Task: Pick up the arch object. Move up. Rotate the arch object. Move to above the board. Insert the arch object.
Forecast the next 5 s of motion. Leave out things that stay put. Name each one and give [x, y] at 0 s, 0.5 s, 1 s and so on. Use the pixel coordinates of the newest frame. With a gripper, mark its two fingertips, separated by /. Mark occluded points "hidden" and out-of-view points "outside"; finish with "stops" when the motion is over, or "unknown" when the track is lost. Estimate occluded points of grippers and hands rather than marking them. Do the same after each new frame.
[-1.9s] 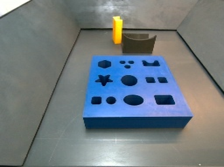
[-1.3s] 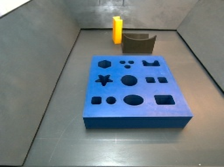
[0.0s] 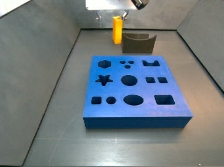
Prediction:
yellow arch block: [117, 30] [113, 30] [113, 31] [114, 28] [114, 20] [109, 15] [99, 10] [94, 3] [91, 0] [91, 2] [91, 9]
gripper: [122, 26]/[103, 27] [115, 30]/[107, 31] [115, 31]/[106, 31] [116, 29]/[107, 29] [116, 20]/[107, 20] [112, 15]/[102, 15] [100, 8]/[89, 8] outside outside outside [95, 10]/[84, 10]

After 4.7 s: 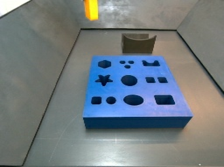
yellow arch block: [91, 4] [91, 13] [92, 22] [93, 29] [93, 34] [92, 38] stops
gripper: [94, 1]/[83, 1] [95, 14]/[84, 14] [95, 23]/[85, 23] [101, 31]/[82, 31] [102, 23]/[80, 24] [101, 17]/[79, 17] [100, 19]/[81, 15] [98, 20]/[83, 14] [94, 21]/[86, 14] [90, 21]/[90, 13] [89, 24]/[91, 16]

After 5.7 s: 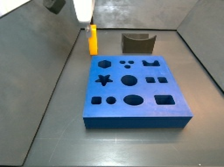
yellow arch block: [92, 40] [94, 37] [93, 30] [92, 17] [90, 8] [89, 0] [88, 0] hidden hidden hidden hidden
gripper: [90, 37]/[91, 28] [91, 39]/[92, 35] [91, 31]/[91, 27] [89, 19]/[90, 15] [87, 5]/[88, 2] outside outside outside outside outside outside

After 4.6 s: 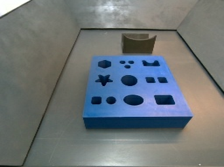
yellow arch block: hidden hidden hidden hidden [130, 7] [139, 13] [147, 20] [152, 32] [156, 45] [156, 53] [155, 59]
gripper: outside outside outside outside [141, 7]/[124, 7] [150, 23]/[135, 24] [158, 20]/[142, 21] [161, 37]/[146, 39] [165, 49]/[151, 50] [163, 49]/[150, 49] [162, 59]/[149, 59]

